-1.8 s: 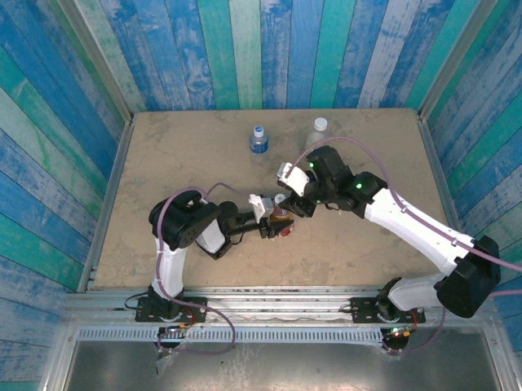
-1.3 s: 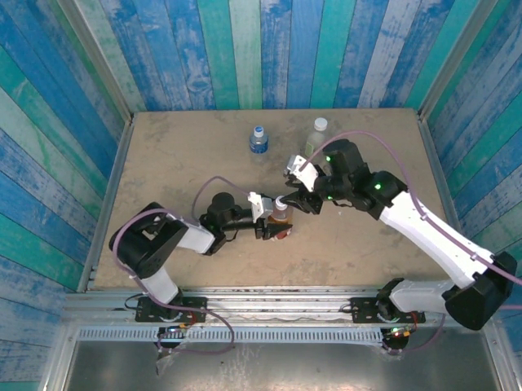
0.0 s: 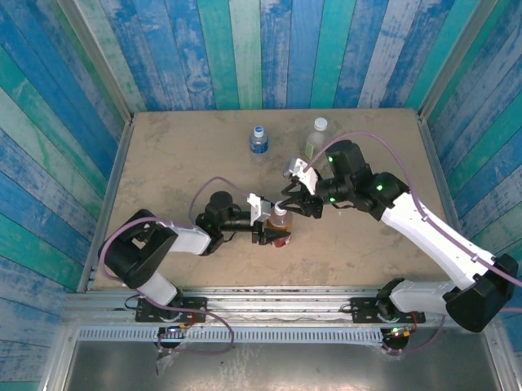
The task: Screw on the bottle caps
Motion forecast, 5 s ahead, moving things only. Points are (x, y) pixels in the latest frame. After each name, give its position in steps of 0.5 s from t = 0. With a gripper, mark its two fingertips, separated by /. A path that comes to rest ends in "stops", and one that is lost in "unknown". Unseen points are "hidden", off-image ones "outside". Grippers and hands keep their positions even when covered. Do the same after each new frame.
amber drink bottle with red label: (280, 227) (280, 229) (280, 216) (280, 199) (280, 198) (280, 209) (280, 218) (280, 222) (280, 222) (279, 215) (279, 204)
white bottle cap: (281, 208) (280, 209) (281, 195) (282, 177) (283, 176) (282, 188) (282, 198) (281, 202) (281, 202) (282, 194) (283, 181)
robot's left gripper: (289, 213)/(290, 233) (289, 215)/(289, 236) (289, 216)/(289, 236) (288, 194)/(294, 212) (279, 171)/(292, 186) (288, 181)/(295, 200) (292, 206)/(290, 227) (292, 210)/(289, 232) (292, 211)/(288, 232) (292, 211)/(288, 232) (287, 186)/(293, 206)
robot's right gripper: (280, 205)/(283, 194) (277, 211)/(278, 200) (277, 211)/(277, 202) (278, 190)/(281, 183) (278, 164)/(285, 160) (280, 179)/(293, 165) (284, 204)/(288, 187) (282, 208)/(284, 191) (279, 206)/(280, 193) (278, 207)/(278, 197) (278, 184)/(282, 176)

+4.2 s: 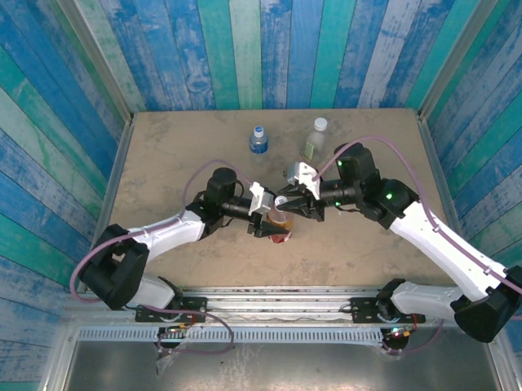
amber drink bottle with red label: (280, 222) (279, 211) (278, 199) (279, 193) (280, 191) (280, 188) (282, 200) (281, 207) (281, 213) (280, 204) (280, 190)
white bottle cap: (281, 202) (282, 189) (284, 176) (285, 169) (286, 167) (285, 165) (286, 178) (286, 185) (286, 192) (285, 182) (285, 168)
robot's left gripper: (292, 211)/(288, 232) (292, 206)/(290, 227) (283, 181)/(291, 199) (282, 178)/(291, 195) (284, 176)/(293, 193) (284, 173)/(294, 191) (291, 186)/(294, 207) (293, 201)/(291, 221) (293, 204)/(290, 224) (293, 203)/(290, 224) (289, 180)/(294, 199)
robot's right gripper: (278, 207)/(279, 195) (278, 204)/(279, 194) (279, 174)/(285, 169) (281, 169)/(289, 164) (280, 167)/(287, 162) (276, 175)/(291, 165) (290, 191)/(300, 173) (282, 199)/(285, 186) (280, 198)/(283, 186) (280, 196)/(282, 187) (280, 173)/(285, 167)

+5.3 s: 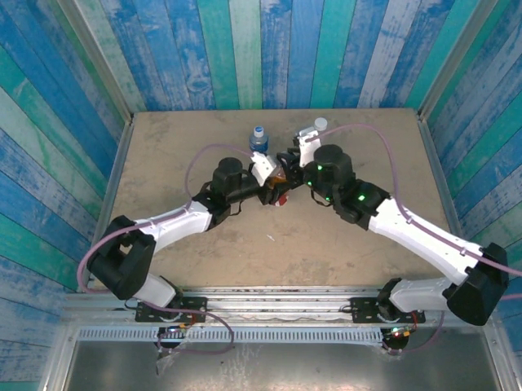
amber drink bottle with red label: (280, 182) (279, 188) (277, 192) (275, 195) (274, 198) (272, 194) (273, 197) stops
white bottle cap: (285, 160) (285, 169) (285, 177) (285, 185) (285, 192) (283, 189) hidden hidden hidden hidden hidden
robot's left gripper: (283, 166)/(294, 182) (283, 165)/(293, 183) (286, 193)/(287, 214) (285, 199)/(284, 220) (284, 196)/(285, 218) (273, 178)/(281, 198) (279, 184)/(284, 206) (281, 192)/(284, 214) stops
robot's right gripper: (278, 157)/(287, 154) (277, 173)/(294, 161) (291, 200)/(296, 181) (284, 207)/(284, 192) (285, 205)/(285, 196) (279, 186)/(287, 184) (281, 204)/(289, 182) (281, 206)/(279, 190) (288, 209)/(285, 195) (288, 211)/(284, 197) (285, 206)/(284, 197)

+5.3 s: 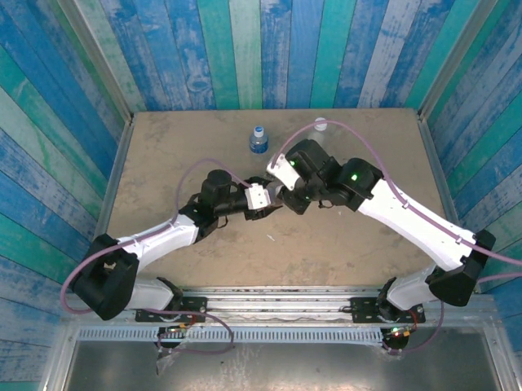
robot's right gripper: (280, 195)/(286, 187) (283, 194)/(298, 184) (285, 204)/(287, 184) (286, 205)/(286, 192) (284, 199)/(288, 190) (284, 194)/(297, 186) (289, 204)/(291, 187) (289, 204)/(290, 194) (283, 196)/(290, 193) (289, 206)/(295, 185) (287, 203)/(287, 195)

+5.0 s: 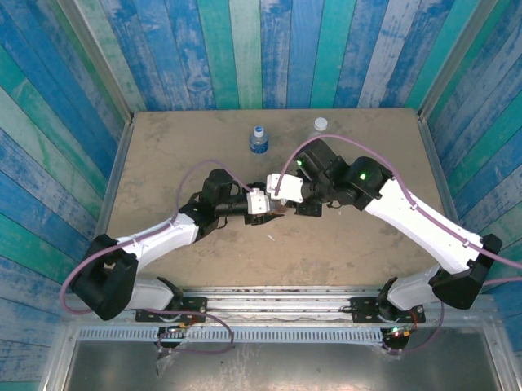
robot's right gripper: (287, 203)/(287, 195) (282, 197)/(289, 192) (285, 198)/(297, 184) (290, 207)/(290, 190) (288, 203)/(289, 194) (285, 198)/(292, 195) (295, 202)/(302, 184) (289, 206)/(289, 194) (288, 203)/(290, 194) (285, 200)/(292, 198) (292, 208)/(300, 190)

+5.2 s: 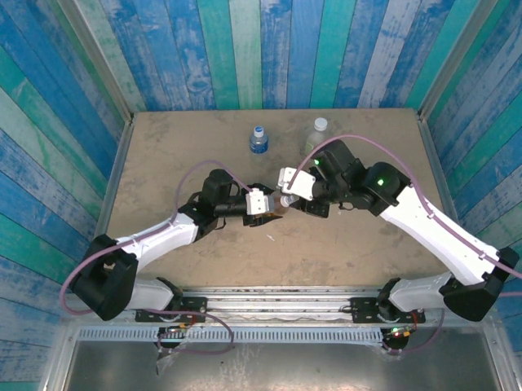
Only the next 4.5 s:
amber drink bottle with red label: (273, 204) (273, 204) (272, 204) (272, 204) (273, 200) (274, 197) (276, 195) (279, 193) (290, 184) (294, 184)
white bottle cap: (288, 199) (287, 200) (286, 200) (286, 200) (286, 196) (286, 192) (288, 187) (292, 182) hidden hidden
robot's left gripper: (280, 195)/(281, 216) (280, 195)/(282, 217) (280, 195)/(281, 216) (278, 196)/(280, 218) (279, 195)/(281, 217) (280, 190)/(283, 211) (282, 183)/(286, 205) (279, 176)/(286, 207) (261, 193)/(273, 217) (249, 191)/(266, 213)
robot's right gripper: (291, 205)/(294, 189) (287, 206)/(288, 197) (285, 204)/(289, 196) (284, 202)/(291, 199) (281, 201)/(295, 198) (285, 193)/(299, 176) (275, 191)/(283, 180) (281, 185)/(287, 178) (286, 172)/(294, 167) (286, 169)/(295, 165)

